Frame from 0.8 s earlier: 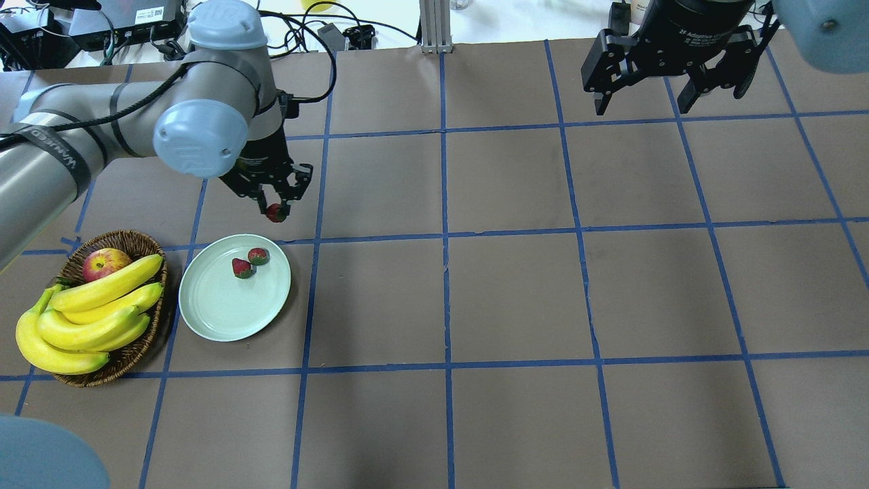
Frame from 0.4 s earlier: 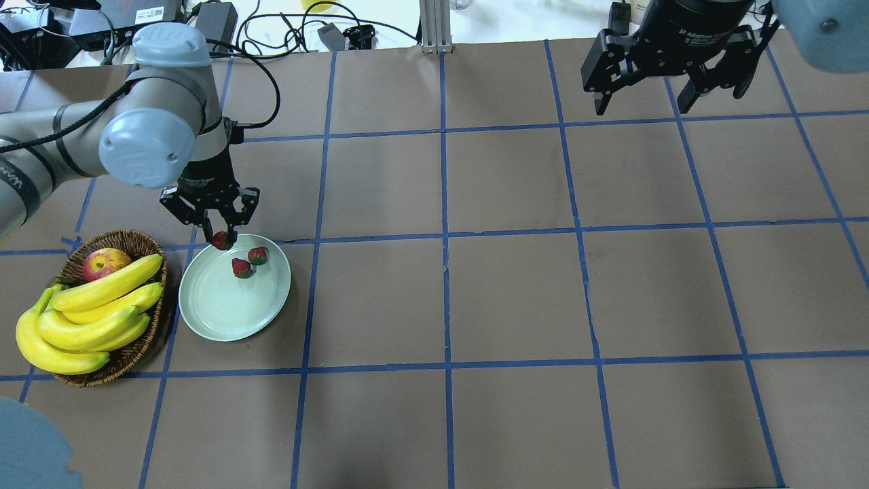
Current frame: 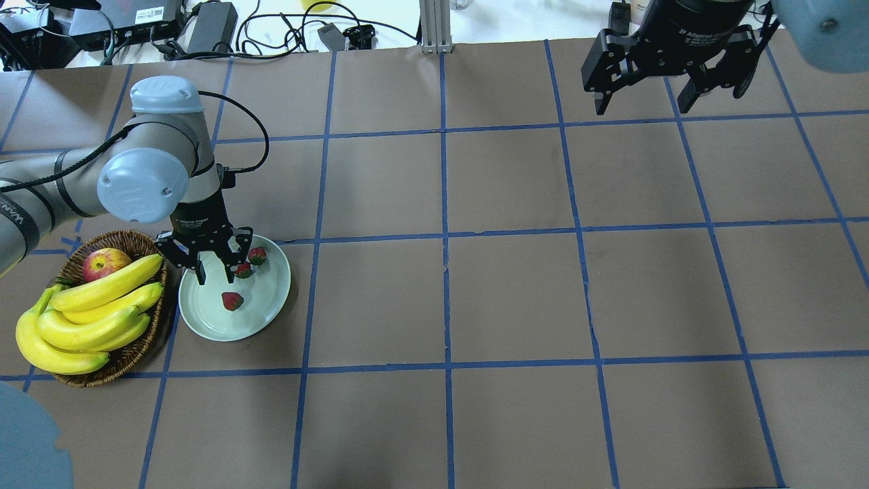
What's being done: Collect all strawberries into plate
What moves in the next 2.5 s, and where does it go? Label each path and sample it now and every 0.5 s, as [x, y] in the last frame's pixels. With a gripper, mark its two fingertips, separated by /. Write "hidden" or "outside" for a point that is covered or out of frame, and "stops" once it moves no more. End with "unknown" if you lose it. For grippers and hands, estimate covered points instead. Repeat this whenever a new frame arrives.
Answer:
red strawberry: [232, 300] [246, 320] stops
robot's left gripper: [204, 281]/[228, 279] [180, 238]/[237, 234] [144, 176]/[210, 170] [121, 134]/[194, 125] [189, 131]/[257, 127] [203, 140]/[271, 138]

